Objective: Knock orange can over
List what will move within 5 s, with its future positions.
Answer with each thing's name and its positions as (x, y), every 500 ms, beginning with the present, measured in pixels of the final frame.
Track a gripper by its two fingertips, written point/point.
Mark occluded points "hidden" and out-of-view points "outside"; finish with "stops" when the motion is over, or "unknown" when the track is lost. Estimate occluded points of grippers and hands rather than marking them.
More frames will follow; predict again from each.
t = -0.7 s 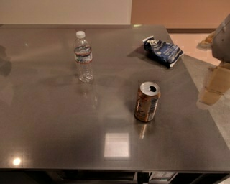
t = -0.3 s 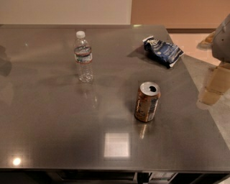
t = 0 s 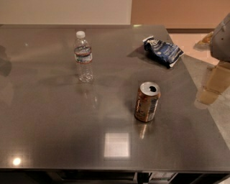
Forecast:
orange soda can: (147, 102) (147, 102) (147, 102) (147, 102) (147, 102) (147, 101) (145, 98) (144, 92) (144, 87) (144, 84) (143, 83)
robot gripper: (199, 107)/(194, 47) (188, 111)/(182, 55) (178, 114)/(173, 61) (169, 116)/(165, 65) (160, 119)/(157, 69) (152, 116)/(151, 73) (144, 105)/(143, 85) (143, 99)/(142, 79) (142, 93)/(141, 73) (142, 91)/(139, 71) (142, 90)/(139, 71)

